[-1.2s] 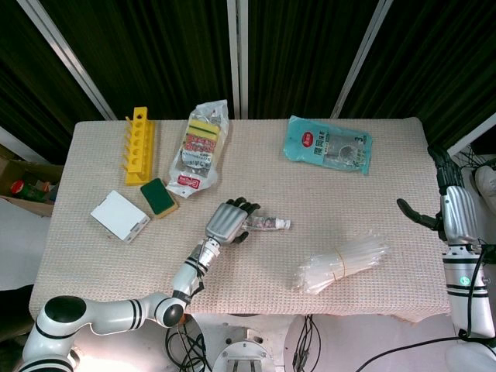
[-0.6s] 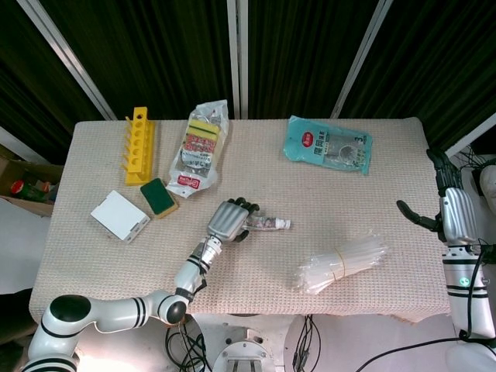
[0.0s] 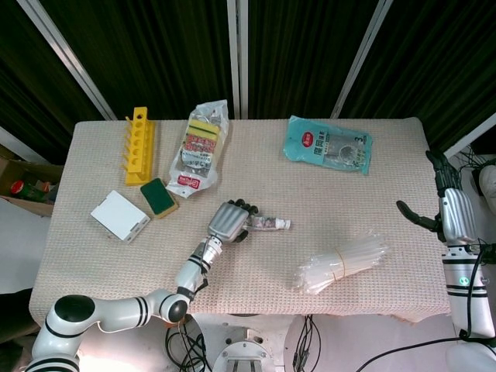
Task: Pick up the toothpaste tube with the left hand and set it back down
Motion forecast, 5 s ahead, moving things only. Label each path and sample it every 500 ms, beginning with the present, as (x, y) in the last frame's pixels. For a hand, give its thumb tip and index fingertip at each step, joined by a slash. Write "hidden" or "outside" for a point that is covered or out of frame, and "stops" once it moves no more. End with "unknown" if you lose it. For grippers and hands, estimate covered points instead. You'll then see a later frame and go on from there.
toothpaste tube: (263, 223) (263, 222) (268, 222) (275, 221) (281, 223) (287, 230) (290, 229) (291, 232) (287, 232) (281, 232) (269, 231)
left robot hand: (248, 232)/(257, 211) (249, 230)/(256, 213) (257, 231)/(262, 215) (268, 232)/(271, 214) (274, 236)/(277, 215) (277, 243)/(282, 223) (280, 243)/(285, 223) (280, 245)/(286, 225) (278, 243)/(283, 223) (275, 239)/(279, 222) (266, 227)/(269, 217)
right robot hand: (398, 202)/(427, 151) (398, 202)/(426, 152) (397, 202)/(426, 153) (397, 202)/(424, 154) (382, 207)/(402, 155) (360, 208)/(374, 155) (327, 208)/(336, 155) (295, 207)/(299, 156) (276, 212)/(277, 162) (264, 217)/(265, 169) (250, 224)/(252, 182)

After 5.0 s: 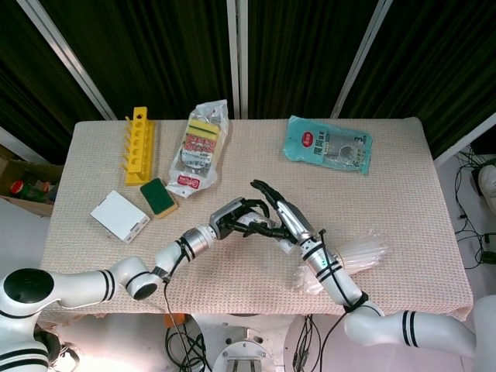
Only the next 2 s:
toothpaste tube: (268, 231) (259, 222) (250, 213) (238, 206) (228, 200)
left robot hand: (266, 226)/(268, 216) (257, 218)/(257, 209) (249, 211)/(249, 202) (221, 208)/(211, 180) (187, 208)/(164, 155)
right robot hand: (250, 225)/(251, 183) (273, 212)/(277, 157) (313, 204)/(321, 144) (339, 205)/(352, 150) (353, 209)/(370, 157)

